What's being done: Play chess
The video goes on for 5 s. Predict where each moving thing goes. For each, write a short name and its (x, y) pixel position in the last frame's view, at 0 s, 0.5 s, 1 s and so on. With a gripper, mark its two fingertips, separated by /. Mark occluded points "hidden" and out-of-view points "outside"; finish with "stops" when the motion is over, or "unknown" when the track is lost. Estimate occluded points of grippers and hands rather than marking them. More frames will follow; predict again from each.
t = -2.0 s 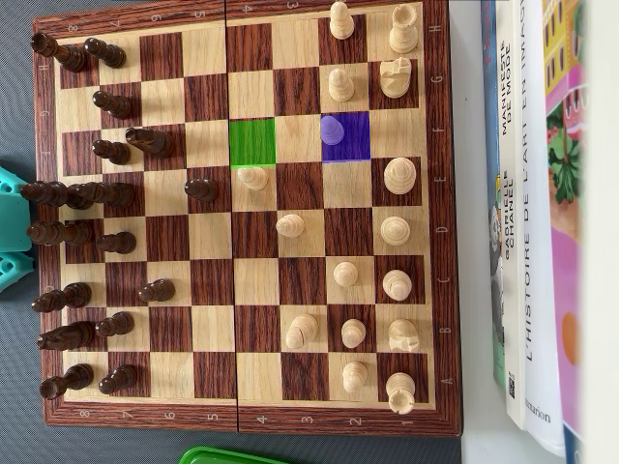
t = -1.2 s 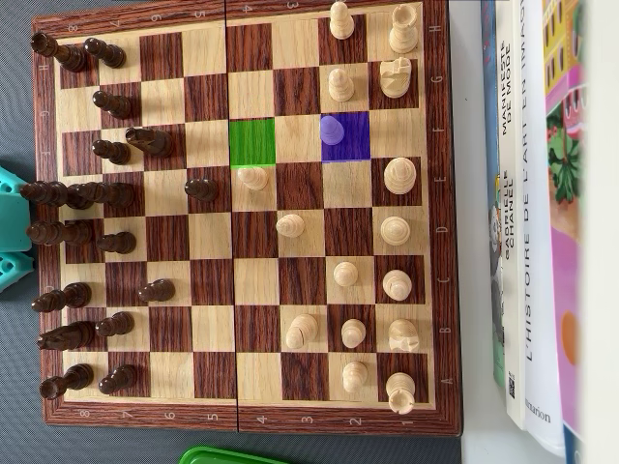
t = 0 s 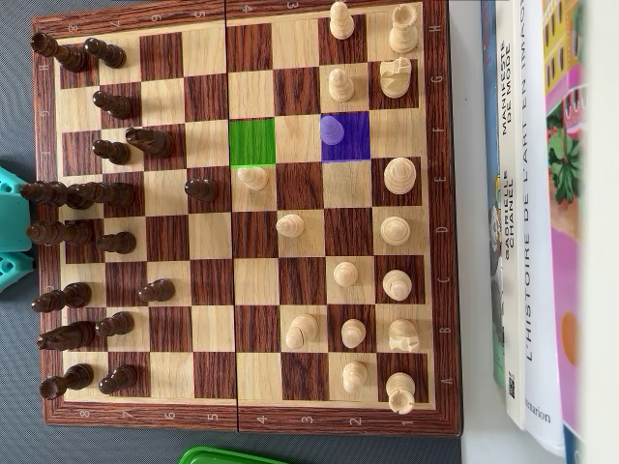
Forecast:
gripper: outside outside outside outside outside outside outside outside (86, 59)/(89, 132) (221, 109)/(227, 149) (239, 105)/(242, 138)

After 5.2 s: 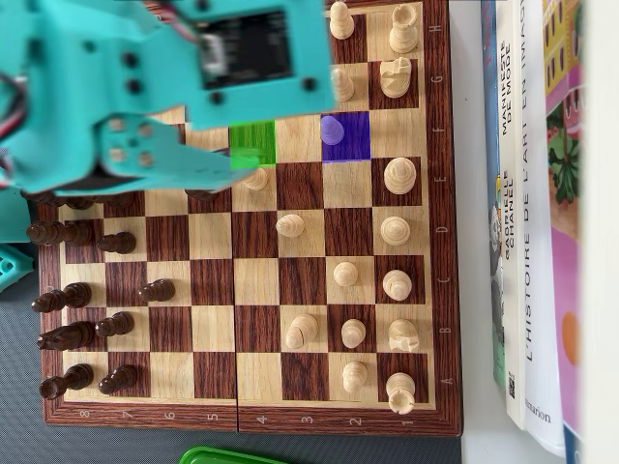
white pawn: (332, 130) (332, 130) (332, 130) (332, 130) (332, 130) (332, 130) (332, 130) (331, 128) (331, 124) (308, 126) (267, 136)
gripper: (259, 107)/(262, 139) (300, 102)/(299, 132) (321, 97)/(319, 125) (330, 103)/(328, 130) (341, 107)/(338, 133) (339, 110)/(337, 135) (338, 113)/(335, 138) (337, 113)/(336, 129) (337, 113)/(336, 122) (315, 109)/(314, 120) (263, 121)/(262, 132)

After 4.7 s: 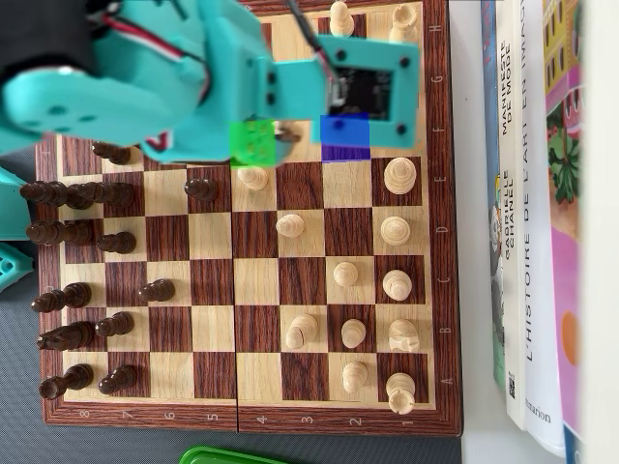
white pawn: (292, 129) (251, 140) (247, 138) (243, 137) stops
gripper: (290, 115)/(289, 125) (257, 119)/(256, 129) (252, 116)/(251, 126) (244, 122)/(242, 132) (244, 122)/(242, 141) (245, 119)/(243, 139) (246, 106)/(244, 127) (235, 91)/(234, 116) (188, 169)/(186, 197) (176, 194)/(175, 223) (179, 193)/(180, 223)

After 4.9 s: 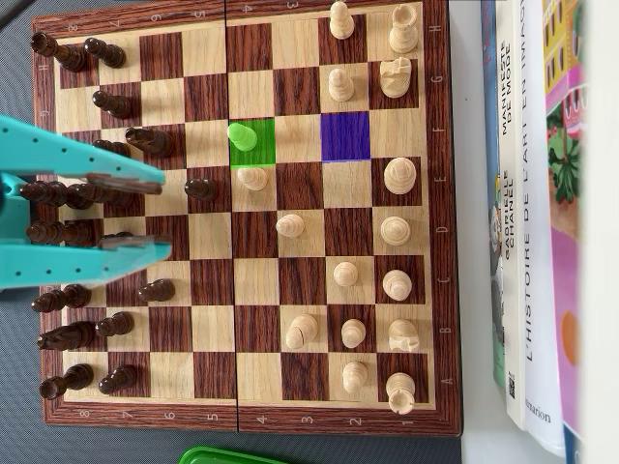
gripper: (179, 193)/(179, 222) (170, 193)/(171, 222) (170, 189)/(171, 220) (136, 163)/(139, 200) (35, 146)/(39, 192) outside outside outside outside outside outside

